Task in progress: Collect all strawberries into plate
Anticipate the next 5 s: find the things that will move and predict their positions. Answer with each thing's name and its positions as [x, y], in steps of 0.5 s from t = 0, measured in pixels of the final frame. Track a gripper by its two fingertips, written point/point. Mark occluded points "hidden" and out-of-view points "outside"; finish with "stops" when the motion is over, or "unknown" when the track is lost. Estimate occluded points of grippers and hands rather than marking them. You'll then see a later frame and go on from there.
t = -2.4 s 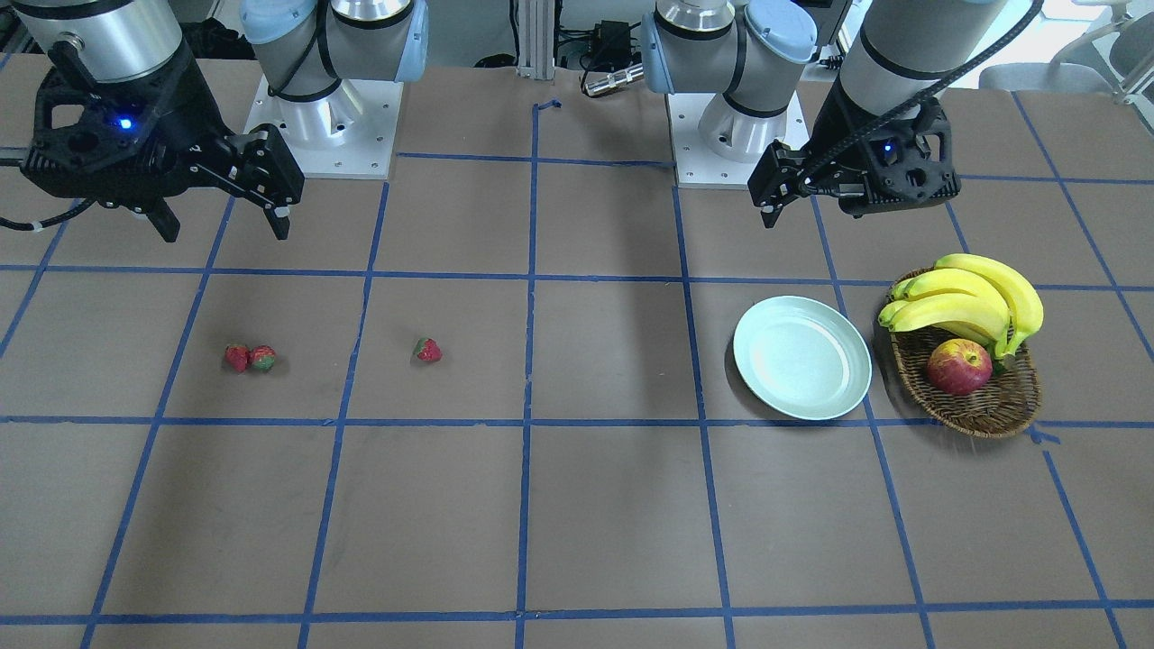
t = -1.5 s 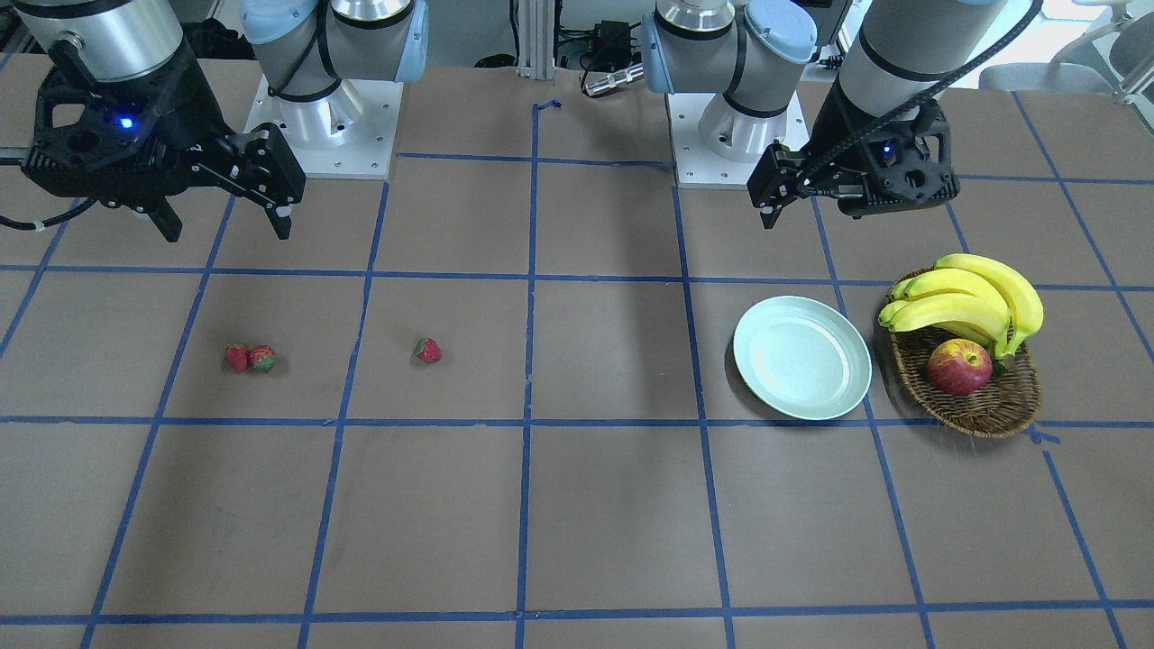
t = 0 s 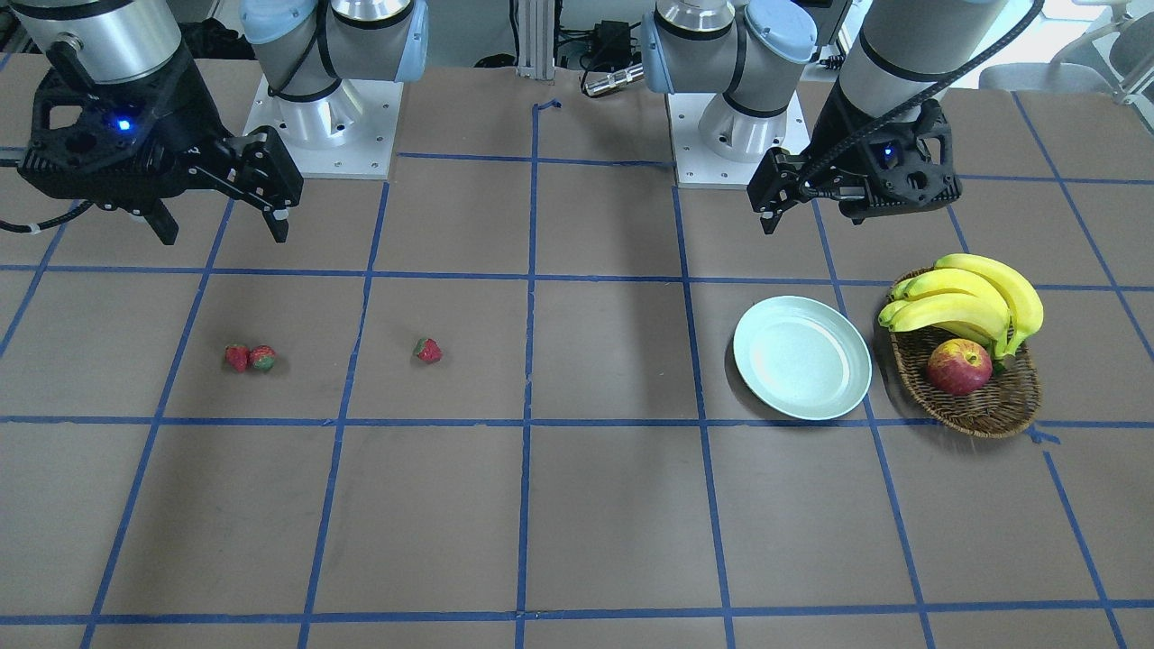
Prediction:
robot's right gripper: [281, 237]/[179, 239] [280, 237]/[177, 239] [279, 237]/[177, 239] [279, 238]/[177, 239] [278, 238]/[175, 240] [287, 240]/[187, 243] [317, 253]/[223, 258] [398, 306]/[317, 314] [447, 348]/[381, 354] [452, 346]/[392, 351] [451, 352]/[402, 356]

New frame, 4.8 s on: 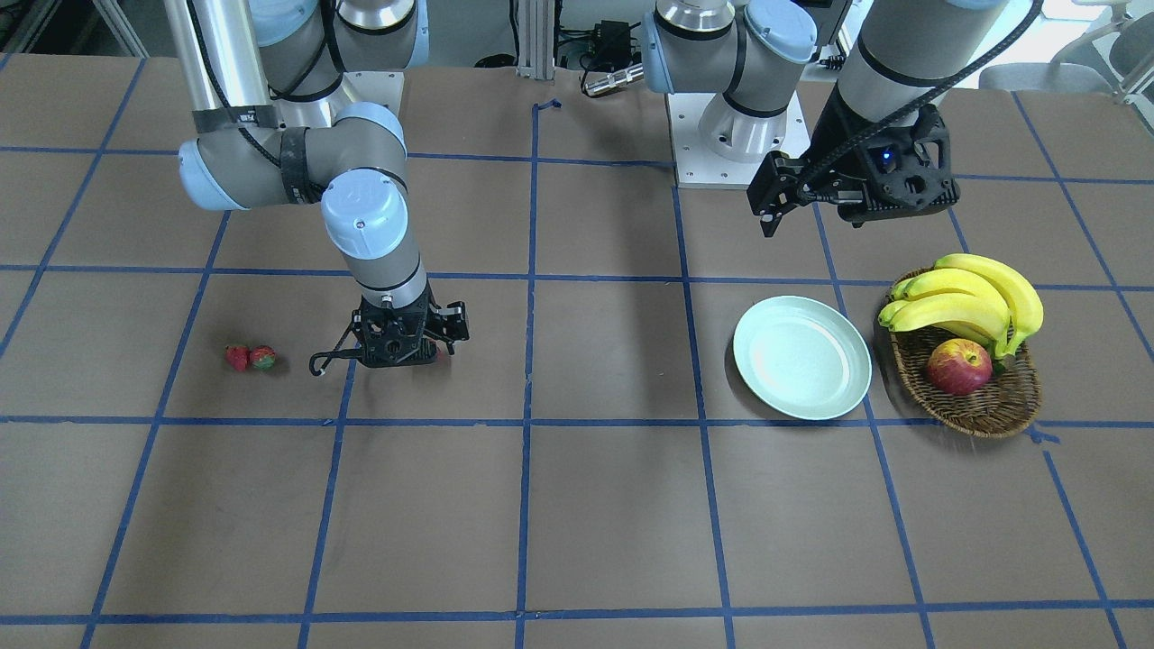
robot's left gripper: [849, 223]/[768, 232] [848, 223]/[768, 232] [847, 222]/[768, 232] [848, 223]/[768, 232] [848, 222]/[768, 232] [850, 223]/[770, 233] [843, 240]/[764, 249] [762, 295]/[692, 307] [688, 312]/[627, 328] [631, 330]/[579, 348] [613, 333]/[566, 350]
robot's right gripper: [452, 349]/[397, 353] [442, 356]/[416, 358] [445, 362]/[422, 363] [555, 344]/[532, 343] [602, 341]/[578, 338] [609, 343]/[551, 334] [439, 360]/[369, 349] [284, 362]/[211, 356] [275, 353]/[208, 347] [300, 357]/[235, 353] [305, 361]/[245, 358]

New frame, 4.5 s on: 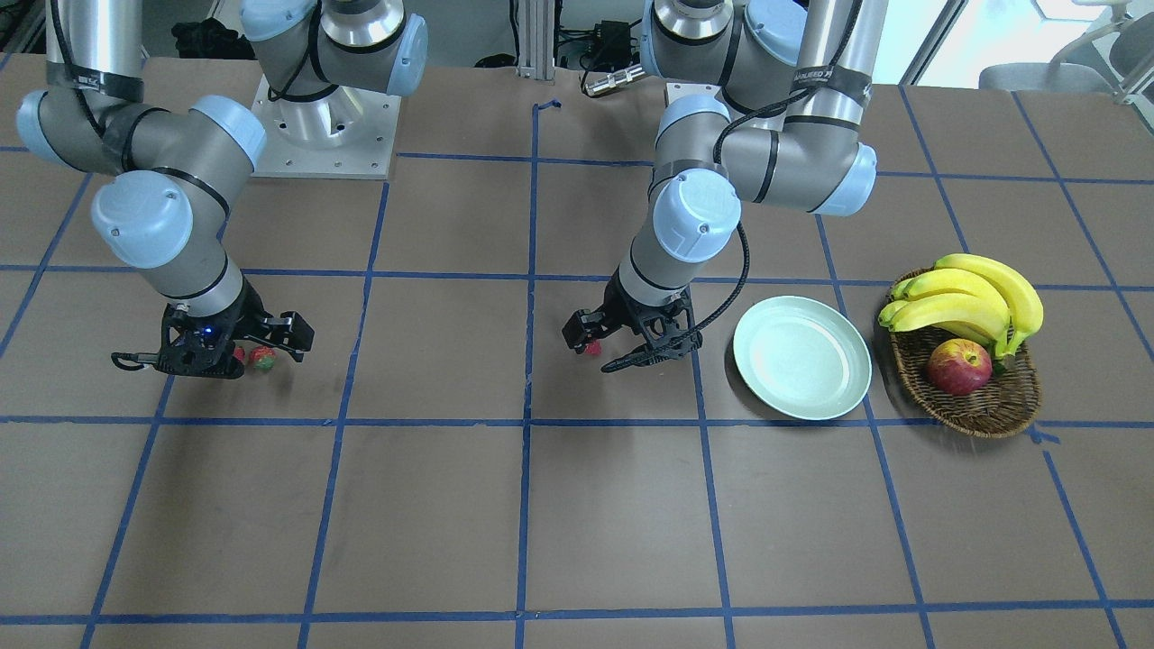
red strawberry: [588, 344] [588, 344] [592, 346] [632, 362] [729, 362] [816, 362] [821, 360] [826, 360] [824, 366] [823, 372] [822, 375]
red strawberry with green cap: [261, 357] [261, 357] [262, 357] [272, 357] [267, 361] [263, 364] hidden hidden hidden hidden [612, 366]
robot's left gripper: [632, 330]/[580, 348] [614, 332]/[565, 350] [592, 341]/[574, 347] [637, 357]/[618, 364] [754, 362]/[733, 368] [820, 353]/[800, 356] [830, 349]/[810, 352] [832, 349]/[810, 353] [863, 347]/[806, 356] [899, 337]/[829, 348] [883, 275]/[803, 283]
robot's right gripper: [299, 357]/[235, 353] [305, 361]/[245, 358] [308, 359]/[249, 355] [300, 360]/[260, 358] [285, 359]/[256, 357] [282, 365]/[259, 364] [395, 368]/[371, 366] [571, 362]/[549, 358] [609, 358]/[588, 354] [611, 351]/[565, 341] [469, 348]/[401, 335]

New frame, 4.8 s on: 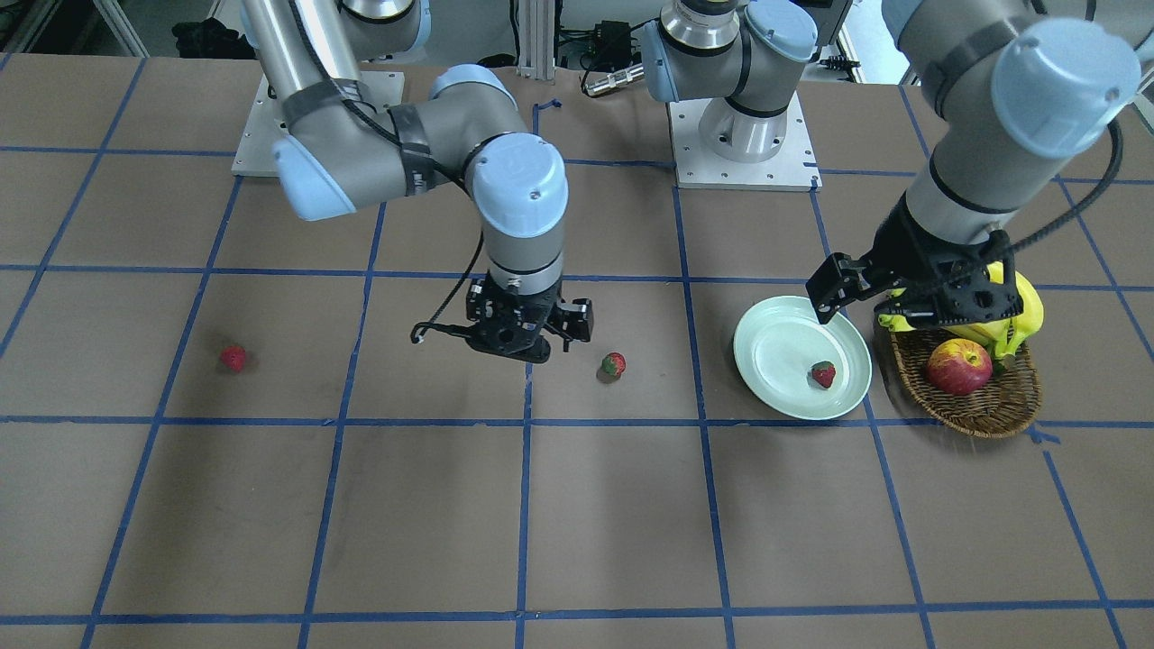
red strawberry: [233, 357] [233, 357] [233, 357] [233, 357] [232, 358] [230, 359] [228, 360] [310, 356] [420, 349] [494, 342] [560, 334]
robot's left gripper: [898, 308]/[822, 318] [872, 255]/[791, 261] [859, 246]/[780, 251] [857, 241]/[778, 246] [854, 241]/[776, 245] stops
robot's right gripper: [564, 345]/[500, 333] [352, 352]/[278, 339] [258, 344]/[187, 336] [270, 353]/[203, 359] [256, 350]/[191, 361] [252, 353]/[208, 362] [245, 360]/[223, 364] [246, 363]/[222, 366] [422, 349]/[398, 349] [543, 334]/[522, 333] [574, 334]/[554, 332]

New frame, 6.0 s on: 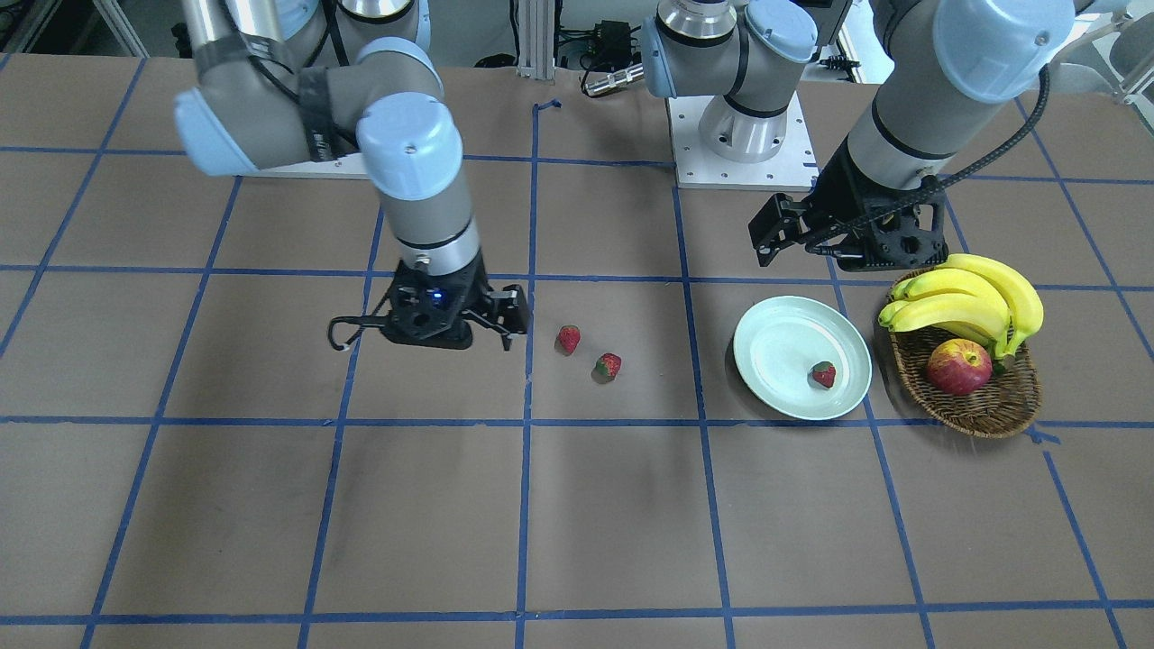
red strawberry with green cap: [608, 366] [608, 366] [608, 366] [608, 366] hidden hidden hidden hidden [757, 364] hidden hidden
robot's left gripper: [836, 257]/[763, 262] [764, 290]/[695, 297] [696, 318]/[636, 335] [664, 339]/[608, 360] [650, 352]/[597, 375] [645, 357]/[596, 378] [627, 362]/[604, 371] [643, 372]/[619, 380] [750, 364]/[722, 372] [828, 351]/[800, 356] [825, 343]/[797, 346]
robot's right gripper: [508, 344]/[439, 338] [311, 298]/[220, 298] [247, 216]/[137, 222] [244, 198]/[135, 202] [253, 190]/[145, 194] [251, 186]/[143, 190] [266, 185]/[162, 189] [280, 182]/[177, 184] [276, 188]/[172, 191] stops

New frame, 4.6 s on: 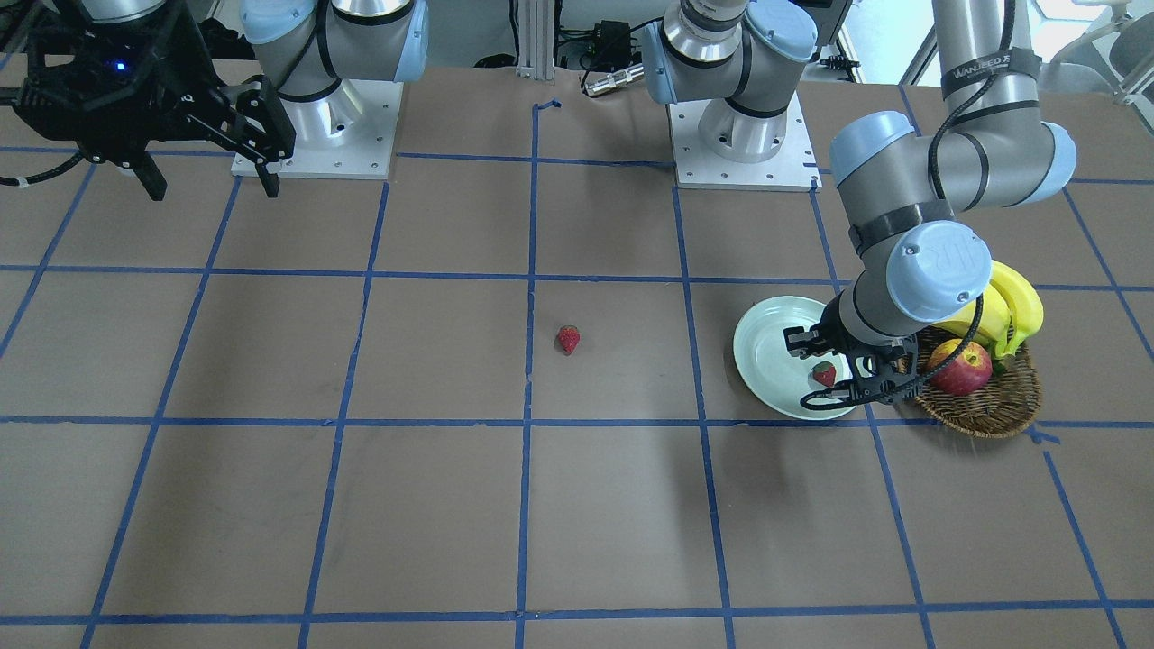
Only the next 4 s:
robot's left gripper: [830, 348]/[802, 352] [826, 342]/[796, 346] [820, 344]/[758, 353] [712, 348]/[651, 361] [625, 343]/[569, 358] [606, 346]/[551, 360] [578, 347]/[556, 352] [580, 353]/[566, 356] [680, 372]/[668, 374]

